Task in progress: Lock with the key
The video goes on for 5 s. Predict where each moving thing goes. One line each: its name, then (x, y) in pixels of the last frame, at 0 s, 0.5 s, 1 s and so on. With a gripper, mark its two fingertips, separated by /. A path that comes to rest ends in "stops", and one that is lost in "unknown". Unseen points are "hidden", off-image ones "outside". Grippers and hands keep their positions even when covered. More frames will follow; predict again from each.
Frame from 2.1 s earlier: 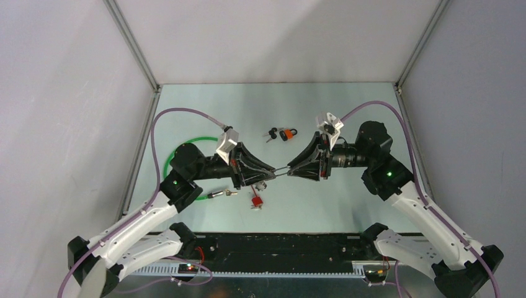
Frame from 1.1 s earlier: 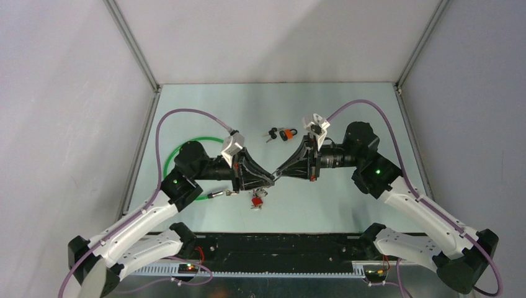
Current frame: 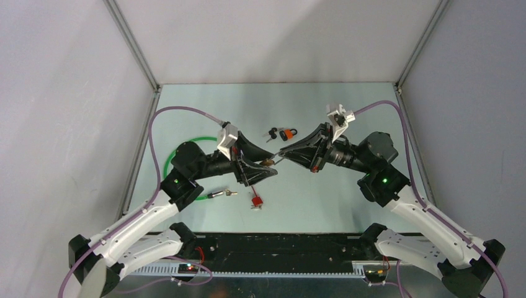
brass padlock: (272, 161) (273, 154) (273, 151) (273, 151) (273, 157) (273, 163) (273, 169) (272, 170) (270, 169) (268, 168) (263, 168)
robot's left gripper: (275, 156)/(277, 171) (267, 147)/(270, 158) (270, 149)/(272, 155) (271, 155)/(271, 155) (273, 168)/(273, 168) (273, 174)/(273, 174) (272, 177)/(272, 177) (270, 178)/(270, 178) (270, 178)/(270, 178) (267, 173)/(267, 174) (266, 175)/(266, 175)
robot's right gripper: (280, 150)/(280, 150) (280, 143)/(280, 143) (281, 141)/(281, 141) (284, 149)/(288, 137) (292, 158)/(295, 147) (288, 167)/(289, 164) (282, 168)/(282, 168) (280, 166)/(280, 166) (278, 167)/(278, 167) (271, 163)/(271, 163) (260, 162)/(260, 162)

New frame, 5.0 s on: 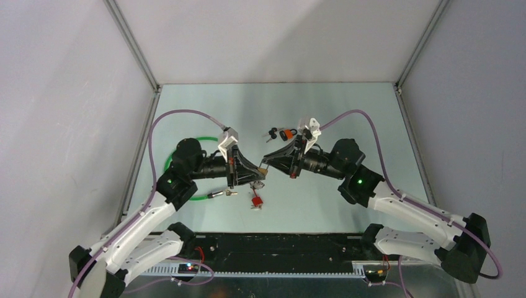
brass padlock: (263, 168) (264, 169) (266, 167) (268, 161) (270, 152) (272, 144) (273, 143) (277, 156) (279, 170) (279, 174) (277, 166)
key bunch with charm: (257, 184) (260, 184) (260, 181) (258, 175) (257, 167) (262, 158) (264, 158) (266, 173) (267, 179) (267, 182) (264, 177)
robot's left gripper: (266, 175)/(266, 175) (264, 175)/(264, 175) (264, 170)/(264, 170) (265, 165)/(265, 166) (268, 156)/(268, 156) (272, 148)/(272, 148) (274, 151)/(274, 151) (275, 161)/(275, 161) (276, 175)/(276, 175) (276, 180)/(276, 180) (275, 168)/(276, 183)
robot's right gripper: (261, 161)/(261, 161) (262, 163)/(262, 163) (271, 163)/(271, 163) (271, 158)/(271, 158) (272, 148)/(272, 148) (273, 139)/(273, 139) (278, 155)/(281, 151) (287, 171)/(294, 157) (285, 170)/(289, 161) (283, 171)/(283, 169) (282, 165)/(282, 165)

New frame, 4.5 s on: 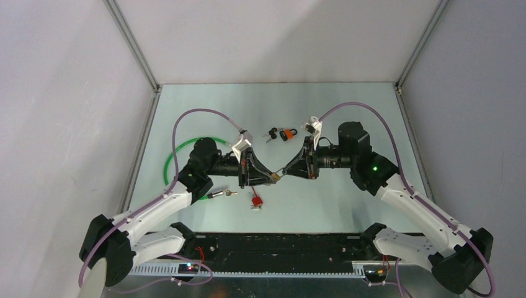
brass padlock: (279, 175) (277, 166) (277, 155) (278, 154) (279, 152) (274, 145) stops
key bunch with charm: (267, 182) (264, 177) (261, 169) (264, 164) (265, 162) (261, 157) (264, 156) (267, 158) (264, 157) (267, 159) (271, 164)
robot's left gripper: (276, 180)/(276, 180) (275, 167)/(276, 183) (275, 146)/(274, 158) (277, 143)/(275, 155) (276, 150)/(276, 150) (273, 145)/(273, 145) (278, 144)/(278, 144) (274, 142)/(274, 142) (272, 139)/(272, 139) (271, 145)/(269, 147) (274, 154)/(273, 154)
robot's right gripper: (283, 171)/(283, 169) (282, 165)/(282, 165) (285, 152)/(285, 152) (285, 150)/(285, 150) (286, 149)/(286, 149) (276, 142)/(276, 142) (271, 145)/(276, 138) (273, 145)/(279, 139) (278, 133)/(280, 131) (277, 131)/(277, 131) (282, 134)/(282, 134)

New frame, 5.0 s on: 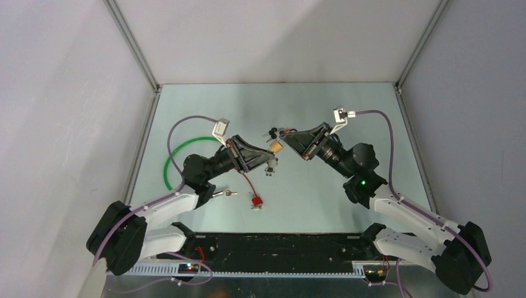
brass padlock: (278, 144) (296, 133) (318, 137) (325, 159) (323, 166) (327, 168) (327, 168) (327, 168) hidden hidden (327, 168)
key bunch with charm: (271, 165) (273, 160) (294, 156) (317, 178) (321, 188) (321, 188) (321, 188) (321, 188) hidden (321, 188) (321, 188)
red cable lock with key: (247, 183) (247, 183) (247, 183) (247, 183) (247, 183) (247, 183) (247, 183) (247, 183) (247, 183) (251, 162) (255, 134)
robot's left gripper: (273, 153)/(273, 154) (272, 155)/(272, 155) (289, 154)/(289, 154) (318, 171)/(319, 170) (302, 171)/(314, 168) (248, 164)/(269, 161) (214, 161)/(235, 153) (203, 164)/(224, 157) (200, 167)/(220, 159) (199, 167)/(220, 159) (222, 155)/(242, 155)
robot's right gripper: (281, 133)/(281, 133) (294, 128)/(294, 128) (320, 124)/(320, 124) (328, 151)/(328, 151) (323, 158)/(325, 158) (328, 159)/(344, 167) (276, 166)/(294, 161) (247, 186)/(256, 180) (248, 185)/(254, 181) (254, 174)/(254, 174) (260, 134)/(260, 134)

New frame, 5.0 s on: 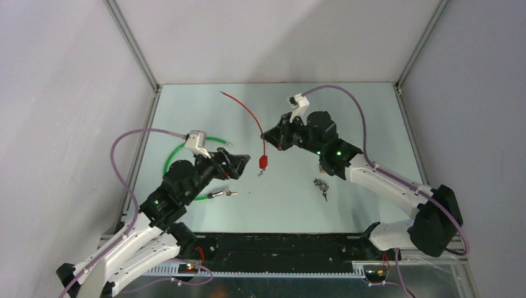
red cable lock with key: (255, 133) (271, 116) (285, 121) (288, 119) (292, 120) (293, 112) (280, 106) (279, 149) (277, 157) stops
robot's left gripper: (229, 153)/(248, 155) (257, 125)/(269, 139) (290, 135)/(289, 150) (294, 147)/(284, 161) (298, 158)/(294, 162) (287, 149)/(287, 150) (267, 139)/(268, 140) (256, 170)/(257, 171) (252, 174)/(253, 176) stops
robot's right gripper: (263, 134)/(263, 134) (283, 117)/(283, 117) (288, 121)/(288, 121) (290, 120)/(290, 120) (291, 119)/(291, 119) (294, 123)/(290, 111) (317, 128)/(329, 120) (321, 138)/(336, 128) (307, 164)/(317, 150) (308, 156)/(317, 145) (306, 160)/(316, 146)

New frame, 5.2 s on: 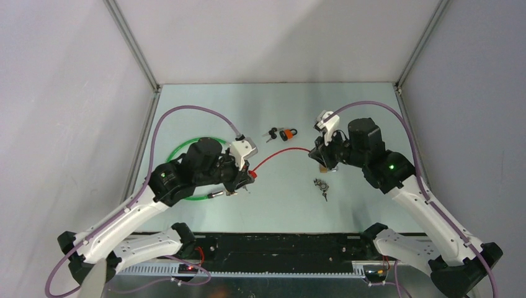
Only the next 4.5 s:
red cable lock with key: (276, 158) (276, 151) (274, 145) (271, 145) (270, 147) (270, 150) (270, 151) (269, 149) (264, 141) (258, 132)
robot's left gripper: (252, 177)/(253, 179) (267, 166)/(267, 168) (277, 163)/(277, 164) (277, 165)/(278, 166) (277, 164)/(277, 165) (274, 165)/(275, 167) (273, 163)/(274, 165) (273, 163)/(274, 165) (267, 152)/(268, 153) (266, 147)/(267, 148)
robot's right gripper: (309, 154)/(311, 152) (292, 149)/(292, 149) (282, 134)/(282, 134) (277, 135)/(277, 135) (275, 140)/(275, 140) (275, 148)/(275, 148) (272, 149)/(272, 149) (274, 147)/(274, 147) (286, 154)/(292, 146) (265, 173)/(270, 158)

